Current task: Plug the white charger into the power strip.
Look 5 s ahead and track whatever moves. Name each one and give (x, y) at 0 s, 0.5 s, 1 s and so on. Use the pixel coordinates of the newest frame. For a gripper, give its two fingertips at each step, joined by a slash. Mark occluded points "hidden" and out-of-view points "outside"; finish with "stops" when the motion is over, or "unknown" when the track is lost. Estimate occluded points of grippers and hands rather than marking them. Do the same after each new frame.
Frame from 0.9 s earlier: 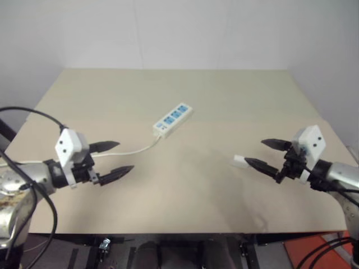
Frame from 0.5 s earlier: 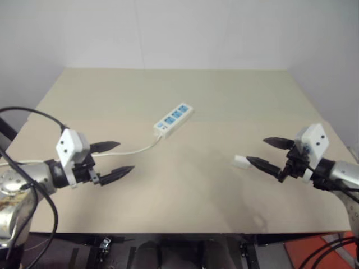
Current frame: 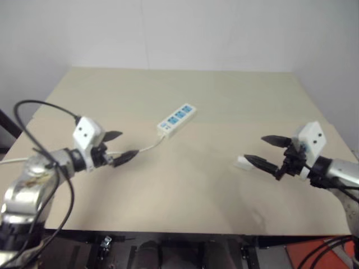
white power strip with blue sockets: (177, 120) (179, 121) (183, 125) (180, 142) (177, 156) (177, 156) (177, 156) (190, 177) (195, 188) stops
left gripper: (123, 133)/(139, 151) (143, 134)/(154, 144) (161, 136)/(165, 139) (151, 152)/(158, 164) (146, 157)/(157, 177) (160, 151)/(171, 169) (162, 153)/(172, 169) (174, 167)/(178, 188) (179, 175)/(180, 198) stops
right gripper: (261, 138)/(243, 155) (258, 135)/(241, 153) (256, 133)/(239, 151) (257, 136)/(239, 153) (257, 136)/(239, 155) (260, 127)/(240, 143) (259, 126)/(239, 143) (248, 122)/(232, 142) (242, 142)/(233, 160) (237, 154)/(234, 173) (232, 155)/(230, 167)

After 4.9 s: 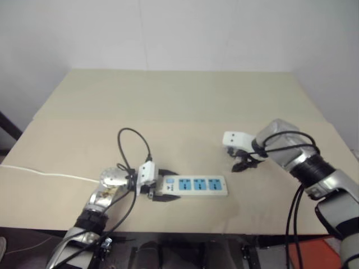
white charger: (241, 163) (232, 146) (198, 153) (190, 161) (182, 169) (182, 174) (183, 175) (179, 175) (179, 174) (180, 175) (181, 177)
left gripper: (179, 174)/(181, 197) (179, 174)/(181, 197) (178, 174)/(180, 197) (178, 174)/(180, 197) (177, 174)/(179, 197) (177, 174)/(179, 197) (175, 174)/(178, 197) (174, 174)/(176, 197) (173, 174)/(176, 197) (174, 174)/(176, 197) (171, 175)/(172, 199)
right gripper: (234, 159)/(231, 171) (227, 142)/(223, 153) (190, 148)/(188, 156) (182, 155)/(180, 164) (175, 162)/(173, 171) (175, 166)/(173, 176) (176, 168)/(174, 178) (172, 168)/(171, 178) (172, 168)/(171, 178) (174, 168)/(171, 185) (186, 166)/(184, 189)

